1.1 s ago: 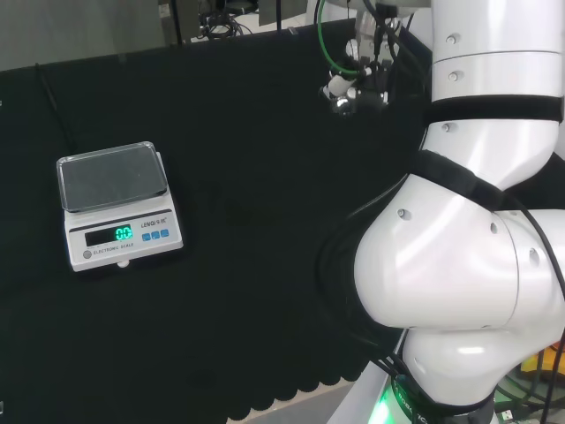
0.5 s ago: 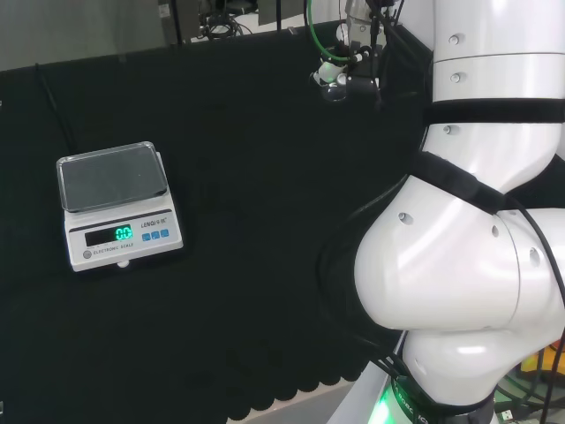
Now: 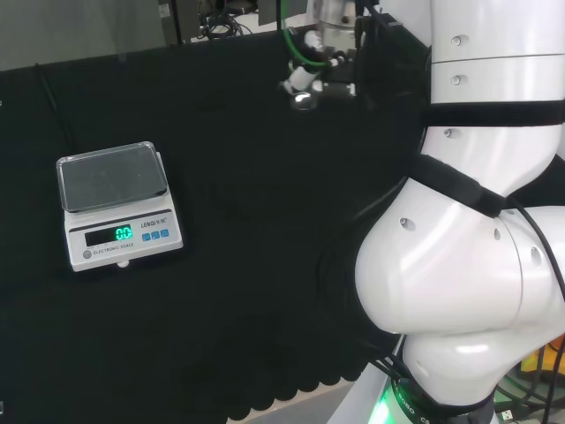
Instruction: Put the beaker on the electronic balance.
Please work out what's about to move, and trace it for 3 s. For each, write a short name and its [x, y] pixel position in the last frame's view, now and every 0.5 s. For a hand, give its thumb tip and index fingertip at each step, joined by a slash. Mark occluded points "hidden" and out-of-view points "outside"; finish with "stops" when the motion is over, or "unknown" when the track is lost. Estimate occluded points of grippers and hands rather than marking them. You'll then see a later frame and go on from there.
clear glass beaker: [305, 84] [230, 91] [189, 114] [148, 138] [124, 155] stops
five-fingered robot hand: [283, 90]/[296, 65] [210, 102]/[219, 73] [172, 127]/[177, 96] [135, 153]/[135, 119] [112, 170]/[109, 135] [111, 176]/[108, 141] [105, 159]/[87, 113]

